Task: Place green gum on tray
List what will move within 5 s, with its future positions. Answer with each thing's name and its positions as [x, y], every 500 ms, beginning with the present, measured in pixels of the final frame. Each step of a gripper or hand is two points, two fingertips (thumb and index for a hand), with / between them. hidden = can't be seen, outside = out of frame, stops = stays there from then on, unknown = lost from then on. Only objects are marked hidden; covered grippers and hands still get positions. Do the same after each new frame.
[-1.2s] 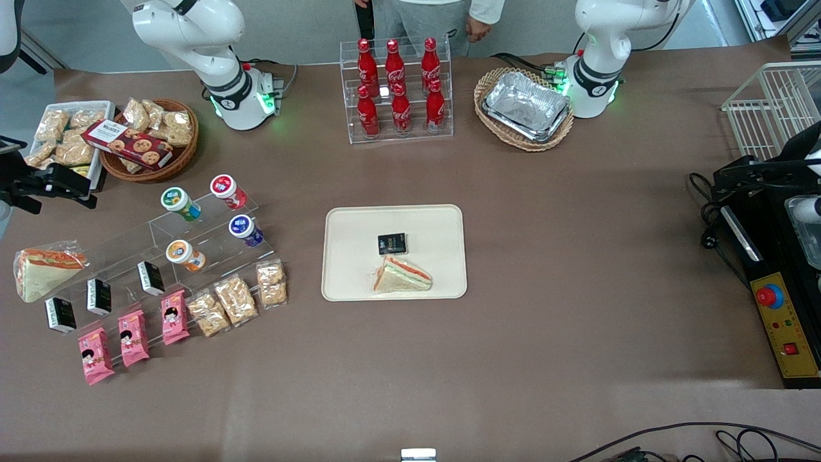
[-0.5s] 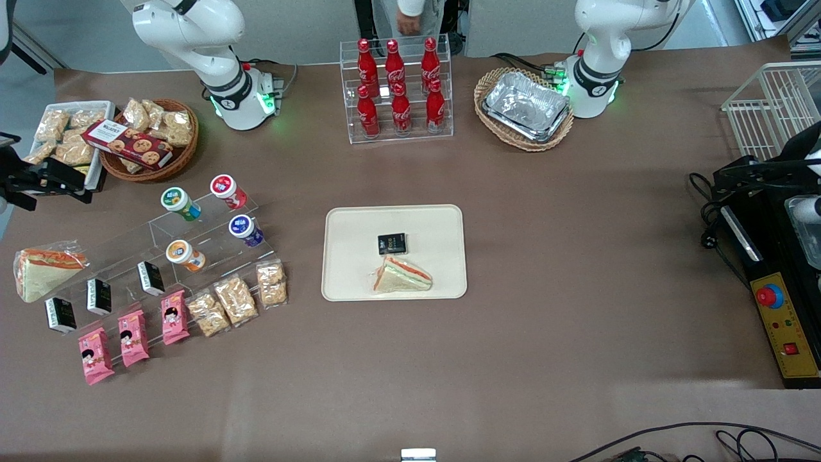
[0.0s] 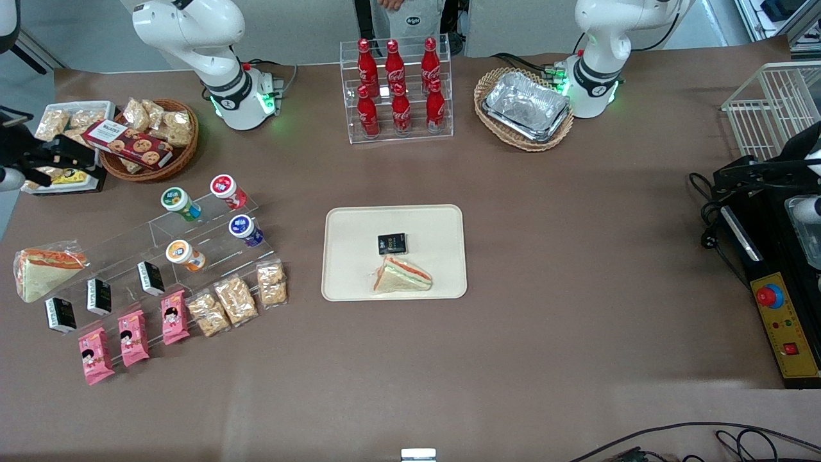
green gum bottle: [181, 203] [181, 203] [181, 203] [181, 203] [181, 203] [172, 203] [161, 204] [119, 197] [148, 199] [209, 207] [282, 226]
human hand on the left: outside outside outside outside outside outside [366, 4]/[362, 9] [352, 12]/[349, 21] [347, 9]/[343, 16] [348, 5]/[344, 10] [353, 19]/[349, 26]
human hand on the right: [384, 5]/[391, 12] [404, 19]/[409, 28] [397, 17]/[402, 26] [399, 18]/[404, 27] [413, 20]/[418, 29] [421, 29]/[426, 38] [427, 39]/[432, 48] [428, 38]/[433, 47] [435, 20]/[440, 27] [443, 7]/[448, 13] [446, 23]/[451, 32]
gripper: [55, 183]/[102, 175] [95, 177]/[137, 169] [123, 184]/[161, 176] [139, 193]/[176, 186] [157, 203]/[192, 197] [171, 207]/[191, 203] [163, 207]/[182, 204] [114, 197]/[137, 194] [100, 198]/[126, 195] [202, 198]/[226, 201] [286, 219]/[306, 226]

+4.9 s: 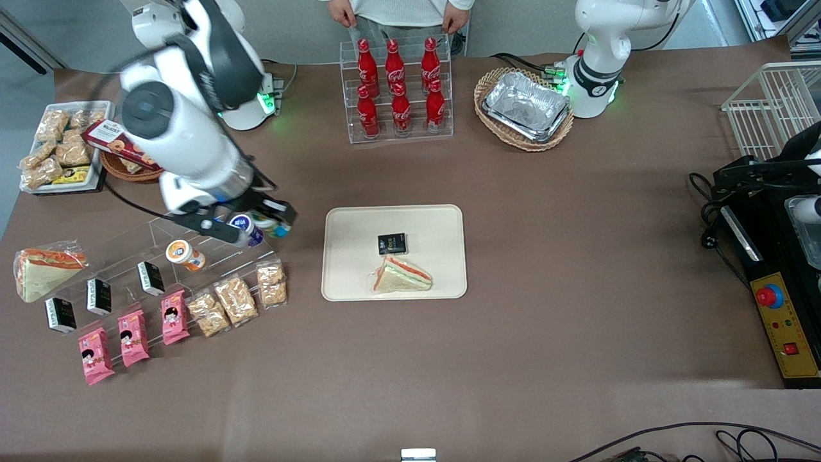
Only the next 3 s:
green gum bottle: [268, 225] [326, 232] [333, 232] [340, 232] stops
human hand on the left: [353, 19]/[349, 27] [354, 17]/[350, 24] [362, 15]/[358, 24] [371, 14]/[365, 23] [374, 15]/[368, 25] [369, 21]/[363, 32] [363, 28]/[359, 38]
human hand on the right: [445, 23]/[450, 32] [447, 22]/[451, 31] [428, 19]/[433, 28] [409, 16]/[414, 25] [402, 16]/[409, 25] [417, 23]/[424, 32] [432, 29]/[440, 38]
gripper: [265, 216]/[286, 222] [322, 225]/[338, 231] [340, 228]/[355, 234] [340, 228]/[355, 234] [334, 224]/[359, 235] [332, 225]/[359, 237] [319, 211]/[351, 224]

